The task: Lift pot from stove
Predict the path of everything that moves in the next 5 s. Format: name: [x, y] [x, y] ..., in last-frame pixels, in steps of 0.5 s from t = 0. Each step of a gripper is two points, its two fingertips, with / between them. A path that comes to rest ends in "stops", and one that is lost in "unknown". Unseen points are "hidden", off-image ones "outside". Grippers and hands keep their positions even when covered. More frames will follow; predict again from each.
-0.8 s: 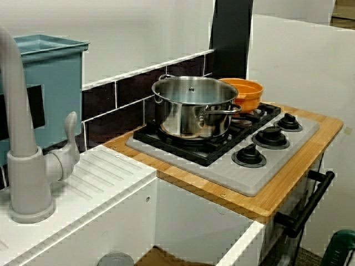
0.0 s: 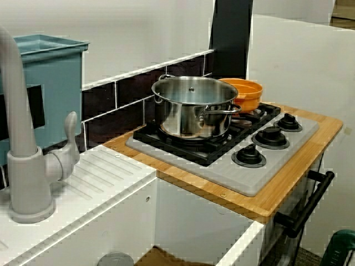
orange pot: [237, 95] [237, 95] [237, 95] [237, 95] [237, 95] [237, 95] [237, 95] [241, 97] [245, 99] [251, 97] [261, 82]
black robot gripper: outside outside [307, 32]/[335, 40] [277, 43]/[305, 50] [255, 56]/[282, 63] [250, 73]/[276, 80] [249, 90]/[273, 97] [254, 95]/[272, 103] [259, 100]/[271, 108] [265, 101]/[273, 109] [277, 85]/[287, 91]

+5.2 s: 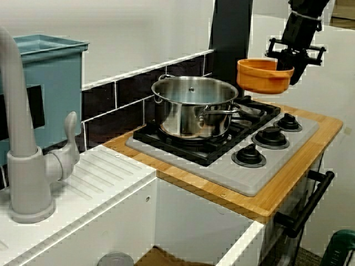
orange pot: [265, 76] [273, 58] [281, 41] [289, 23] [290, 17] [290, 15] [291, 13] stops
black robot gripper: [281, 79]/[292, 84] [289, 61]/[301, 66] [298, 43]/[310, 48] [306, 25]/[319, 31] [307, 19]/[321, 25] [308, 17]/[322, 23] [308, 14]/[322, 21] stops

